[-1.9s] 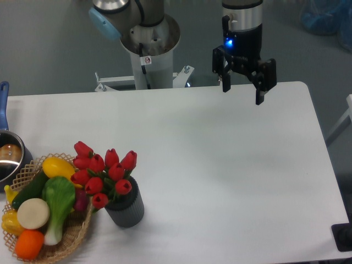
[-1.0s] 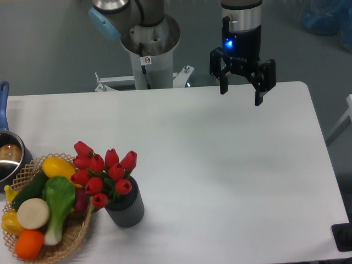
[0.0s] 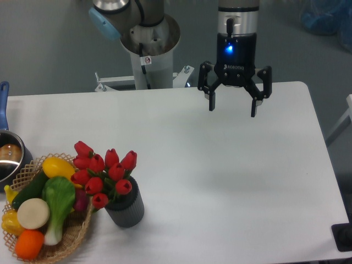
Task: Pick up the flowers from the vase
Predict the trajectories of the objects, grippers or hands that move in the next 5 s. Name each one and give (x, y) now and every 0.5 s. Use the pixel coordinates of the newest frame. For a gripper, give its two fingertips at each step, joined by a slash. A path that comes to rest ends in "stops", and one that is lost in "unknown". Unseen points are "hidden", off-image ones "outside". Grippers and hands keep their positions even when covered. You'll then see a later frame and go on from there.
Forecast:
gripper: (252, 115)/(213, 110) (254, 125)/(214, 120) (245, 136)/(206, 129) (236, 143)/(198, 134) (204, 155)/(169, 139) (178, 159)/(150, 138) (166, 166)/(141, 142) (161, 176)/(136, 151) (151, 185)/(129, 159) (142, 191)/(122, 163) (130, 198)/(112, 169)

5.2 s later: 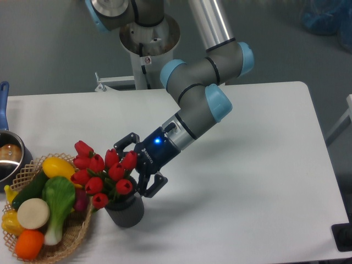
red tulip bouquet: (105, 177) (105, 177) (105, 177) (105, 177) (104, 179) (101, 178) (101, 176) (102, 173) (102, 166) (100, 158) (93, 146)
gripper: (126, 198)/(109, 169) (121, 198)/(104, 168) (120, 199)/(104, 169) (119, 199)/(103, 170) (114, 198)/(103, 176) (112, 195)/(104, 179) (111, 192)/(105, 181) (111, 189)/(105, 178) (111, 184)/(105, 172) (109, 176)/(102, 165) (102, 165)/(95, 153)

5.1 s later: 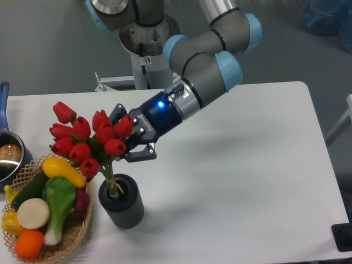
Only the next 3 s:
red tulip bouquet: (92, 144) (85, 126) (111, 115) (147, 107) (196, 95) (221, 91) (233, 89)
gripper: (101, 163)/(94, 150) (95, 148)/(86, 135) (94, 134)/(85, 121) (125, 128)/(114, 116) (208, 112)/(193, 102) (241, 108)/(225, 99) (242, 107)/(226, 98)

